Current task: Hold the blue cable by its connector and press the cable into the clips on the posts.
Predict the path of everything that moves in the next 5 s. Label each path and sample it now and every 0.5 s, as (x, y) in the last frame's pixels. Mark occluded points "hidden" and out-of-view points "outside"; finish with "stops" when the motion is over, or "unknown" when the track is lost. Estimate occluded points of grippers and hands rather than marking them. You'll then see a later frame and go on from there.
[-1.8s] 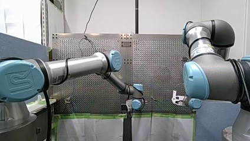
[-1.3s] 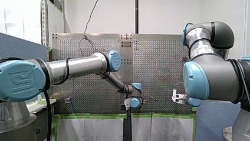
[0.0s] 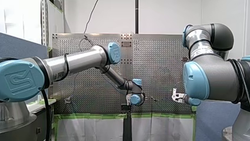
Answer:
robot's left gripper: (144, 96) (141, 101) (149, 102) (154, 102) (155, 101) (154, 100) (155, 100) (155, 101) (156, 103) (155, 104) (153, 101)

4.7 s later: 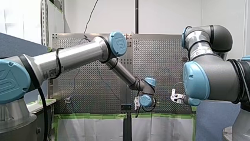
robot's left gripper: (154, 102) (153, 102) (151, 103) (148, 96) (144, 87) (141, 82) (140, 76) (139, 69) (134, 65) (129, 58) (122, 54)

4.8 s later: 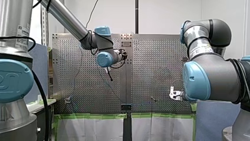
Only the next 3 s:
robot's left gripper: (125, 54) (118, 61) (113, 69) stops
robot's right gripper: (178, 97) (176, 89) (176, 84) stops

